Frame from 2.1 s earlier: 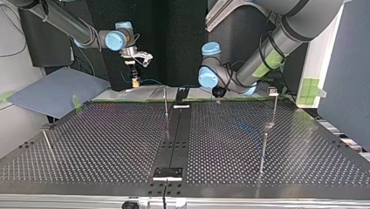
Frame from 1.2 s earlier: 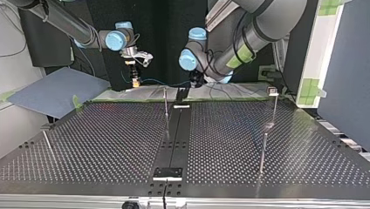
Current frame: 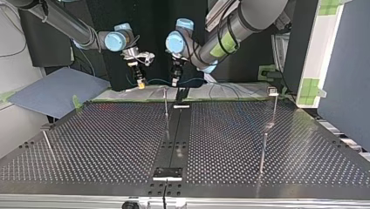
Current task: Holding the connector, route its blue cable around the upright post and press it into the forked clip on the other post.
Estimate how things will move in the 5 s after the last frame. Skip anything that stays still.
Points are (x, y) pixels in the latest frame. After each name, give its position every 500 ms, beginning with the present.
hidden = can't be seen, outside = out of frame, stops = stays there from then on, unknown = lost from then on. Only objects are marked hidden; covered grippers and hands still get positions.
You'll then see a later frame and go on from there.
robot's left gripper: (175, 82) (178, 80) (177, 80) (175, 75) (173, 77) (172, 84) (179, 88) (183, 89) (181, 88) (181, 86) (180, 85)

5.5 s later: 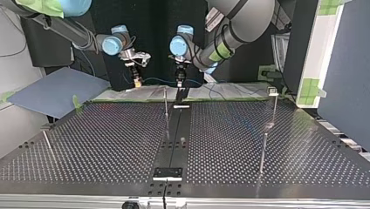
blue cable with connector: (204, 86) (203, 89) (202, 90) (202, 92) (201, 94) (201, 97) (200, 100) stops
robot's left gripper: (179, 85) (179, 85) (178, 86) (177, 87) (177, 89) (178, 92) (178, 96) (181, 98) (181, 101) (183, 102) (181, 93)
robot's right gripper: (139, 83) (136, 85) (134, 87) (133, 89) (133, 91) (133, 92) (133, 93) (131, 97) (127, 102) stops

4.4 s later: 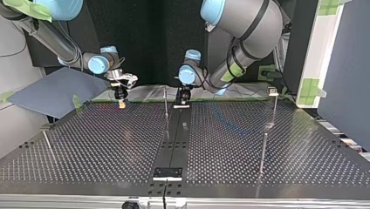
robot's left gripper: (183, 103) (182, 97) (178, 88) (179, 90) (174, 85) (168, 80) (169, 80) (172, 81) (173, 81) (176, 82) (182, 76)

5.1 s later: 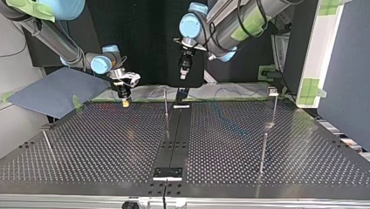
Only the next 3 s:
robot's left gripper: (182, 75) (188, 69) (193, 62) (196, 56) (201, 53) stops
robot's right gripper: (127, 102) (128, 102) (128, 102) (128, 102) (127, 102) (123, 103) (115, 110)

